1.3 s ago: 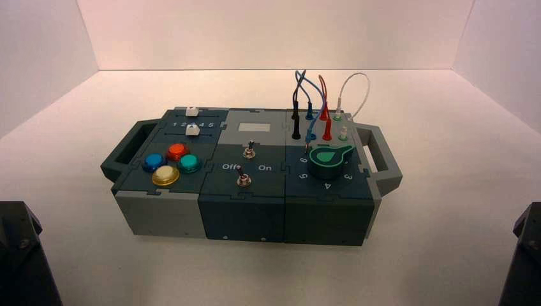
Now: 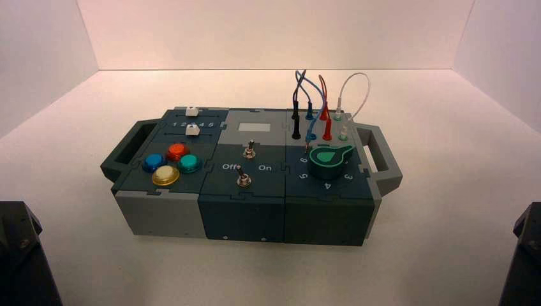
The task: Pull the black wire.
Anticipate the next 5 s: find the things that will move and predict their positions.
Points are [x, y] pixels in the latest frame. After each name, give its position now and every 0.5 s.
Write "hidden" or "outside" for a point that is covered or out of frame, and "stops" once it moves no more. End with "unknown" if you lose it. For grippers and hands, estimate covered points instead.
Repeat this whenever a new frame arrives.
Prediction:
black wire with plugs: [297, 108] [297, 108] [297, 108] [297, 108] [297, 108] [297, 108] [297, 109] [297, 110] [297, 110] [300, 101] [305, 93]
robot's left gripper: outside outside [134, 13] [137, 19] [137, 19] [136, 17] [136, 16] [135, 15] stops
robot's right gripper: outside outside [369, 18] [336, 56] [315, 84] [303, 108] [300, 116] [298, 121] [297, 121] [304, 104] [314, 80]

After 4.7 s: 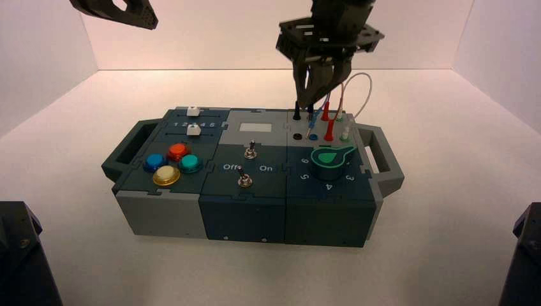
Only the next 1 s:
black wire with plugs: [302, 96] [307, 92] [310, 105]
robot's left gripper: [133, 13] [132, 10] [126, 4]
robot's right gripper: [311, 95] [318, 84] [324, 84]

